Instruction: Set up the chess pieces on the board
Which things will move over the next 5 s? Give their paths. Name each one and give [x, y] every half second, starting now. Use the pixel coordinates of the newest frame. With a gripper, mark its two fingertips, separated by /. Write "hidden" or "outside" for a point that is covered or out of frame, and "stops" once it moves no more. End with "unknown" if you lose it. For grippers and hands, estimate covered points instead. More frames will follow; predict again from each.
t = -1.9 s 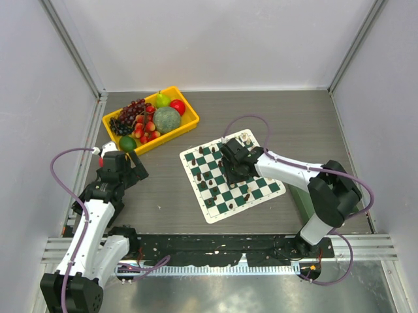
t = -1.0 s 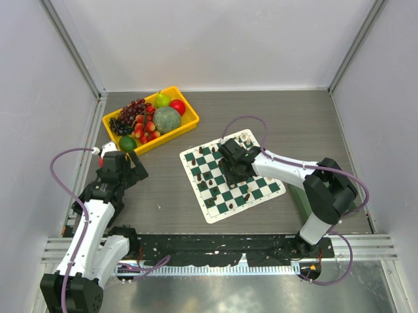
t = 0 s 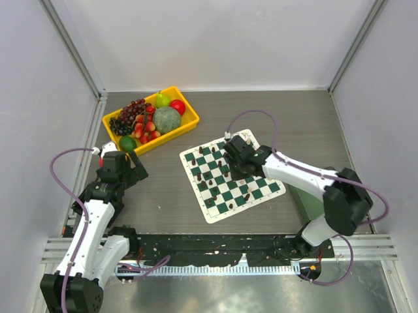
robot's right gripper: [233, 177]/[236, 176] [271, 181]/[274, 181] [274, 186]/[277, 186] [275, 185]/[278, 185] [275, 184]/[277, 185] [273, 184]/[280, 185] [262, 171]/[271, 171] [239, 180]/[248, 179] [239, 181]/[245, 180] stops

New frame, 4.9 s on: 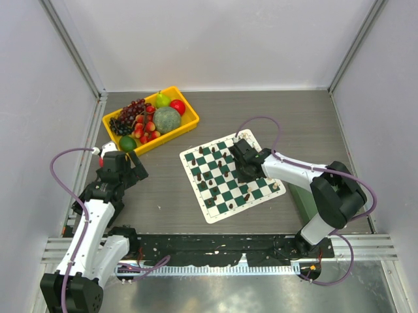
robot's right gripper: [241, 181]/[244, 180] [243, 176]/[245, 176] [263, 181]/[265, 181] [263, 181]/[264, 181] [262, 181]/[264, 181] [262, 179]/[264, 179] [260, 180]/[265, 180] [257, 172]/[266, 172] [249, 181]/[257, 180] [246, 185]/[253, 184] [247, 187]/[252, 187]

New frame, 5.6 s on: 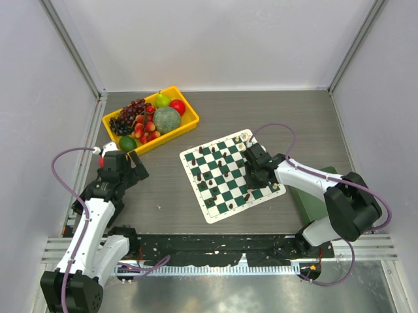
cream chess pawn: [250, 190] [255, 190] [260, 190] [266, 190] stops
robot's right gripper: [248, 188]/[252, 188] [250, 188]/[252, 188] [256, 184]/[258, 184] [265, 188]/[268, 188] [266, 187]/[268, 187] [265, 188]/[270, 188] [260, 176]/[270, 176] [252, 168]/[263, 168] [247, 159]/[262, 158] [251, 146]/[273, 146] [234, 158]/[254, 156]

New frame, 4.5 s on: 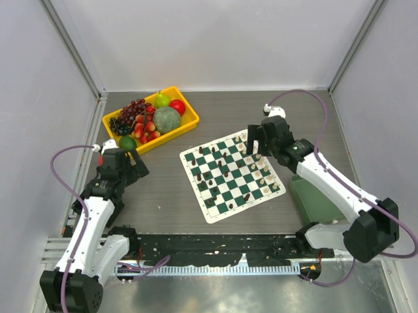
robot's right gripper: [249, 146]/[271, 146] [232, 159]/[253, 156] [219, 162]/[237, 158] [218, 163]/[235, 158] [222, 162]/[237, 158] [221, 163]/[236, 159] [220, 162]/[235, 158] [239, 190]/[255, 187] [240, 195]/[251, 193] stops

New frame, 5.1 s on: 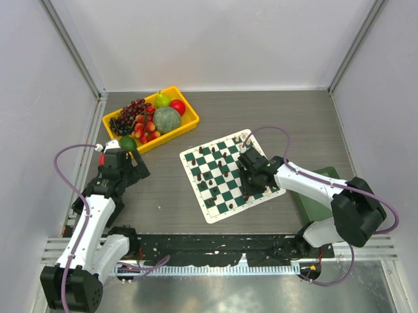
dark brown chess bishop: [247, 197] [248, 197] [234, 183] [217, 187] [209, 190] [206, 192] stops
robot's right gripper: [243, 195]/[249, 194] [247, 195]/[250, 195] [235, 180]/[237, 180] [212, 184]/[214, 183] [207, 188]/[209, 187] [205, 191]/[207, 189] [205, 191]/[207, 190] [204, 191]/[207, 190] [202, 193]/[208, 189] [208, 173]/[218, 169] [222, 171]/[233, 168]

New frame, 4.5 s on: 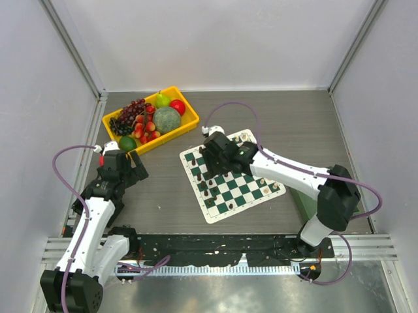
dark brown chess rook: [226, 174] [226, 174] [226, 174] [226, 174] [226, 172] hidden hidden hidden [214, 211] stops
robot's right gripper: [210, 171]/[221, 167] [222, 172]/[233, 169] [223, 170]/[231, 168] [223, 173]/[229, 171] [225, 171]/[228, 170] [224, 196]/[227, 195] [217, 209]/[220, 207] [211, 207]/[214, 206] [212, 210]/[214, 208] [208, 212]/[217, 205] [218, 199]/[228, 193]

